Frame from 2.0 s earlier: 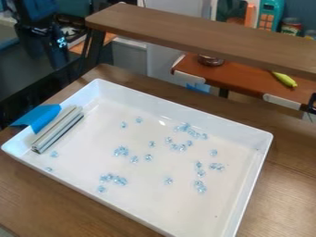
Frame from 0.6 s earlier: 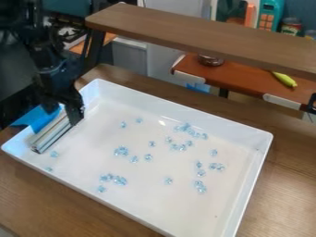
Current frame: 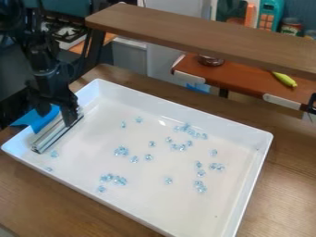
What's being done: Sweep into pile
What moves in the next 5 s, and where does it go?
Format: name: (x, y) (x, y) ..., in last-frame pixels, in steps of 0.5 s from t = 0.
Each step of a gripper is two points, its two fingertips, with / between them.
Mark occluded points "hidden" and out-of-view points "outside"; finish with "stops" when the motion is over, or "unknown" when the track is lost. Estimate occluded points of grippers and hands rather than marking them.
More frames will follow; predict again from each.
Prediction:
silver metal bar: (58, 129) (58, 129) (57, 129) (56, 131) (60, 137) (83, 154) (120, 172) (157, 190) (194, 208) (180, 175) (152, 137)
light blue beads: (160, 156) (160, 156) (160, 156) (159, 156) (160, 156) (163, 158) (172, 164) (182, 171) (191, 177) (199, 176) (203, 175)
black robot gripper: (43, 116)/(69, 126) (43, 117)/(68, 126) (44, 122)/(65, 130) (45, 127)/(62, 134) (46, 135)/(61, 141) (69, 153)/(83, 160) (108, 169)/(123, 176) (146, 184)/(162, 192) (184, 200)/(201, 208) (171, 168)/(188, 174) (144, 130)/(159, 136)

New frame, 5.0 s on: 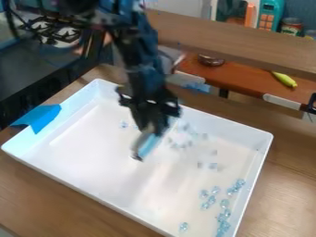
silver metal bar: (152, 137) (112, 119) (112, 121) (131, 131) (151, 140) (196, 156) (215, 164) (205, 136) (180, 134) (160, 133) (165, 142)
light blue beads: (203, 175) (203, 175) (204, 175) (205, 176) (206, 176) (218, 183) (226, 186) stops
black robot gripper: (144, 130)/(159, 136) (101, 117)/(115, 122) (101, 119)/(114, 125) (122, 128)/(135, 134) (142, 138)/(156, 143) (187, 153)/(203, 159) (207, 161)/(223, 167) (195, 132)/(211, 137) (170, 130)/(185, 135) (151, 130)/(165, 135) (157, 140)/(171, 145)

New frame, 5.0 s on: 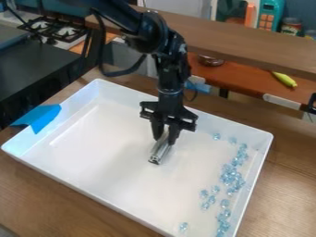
silver metal bar: (165, 142) (199, 151) (214, 163) (163, 146) (146, 169) (151, 185) (159, 179) (167, 167) (176, 155) (122, 132) (90, 118)
black robot gripper: (157, 140)/(171, 145) (191, 148)/(206, 154) (206, 159)/(221, 166) (155, 142)/(169, 148) (138, 164)/(152, 171) (143, 180)/(157, 188) (151, 173)/(165, 181) (159, 161)/(174, 167) (167, 148)/(183, 154) (111, 128)/(125, 133) (78, 116)/(90, 121)

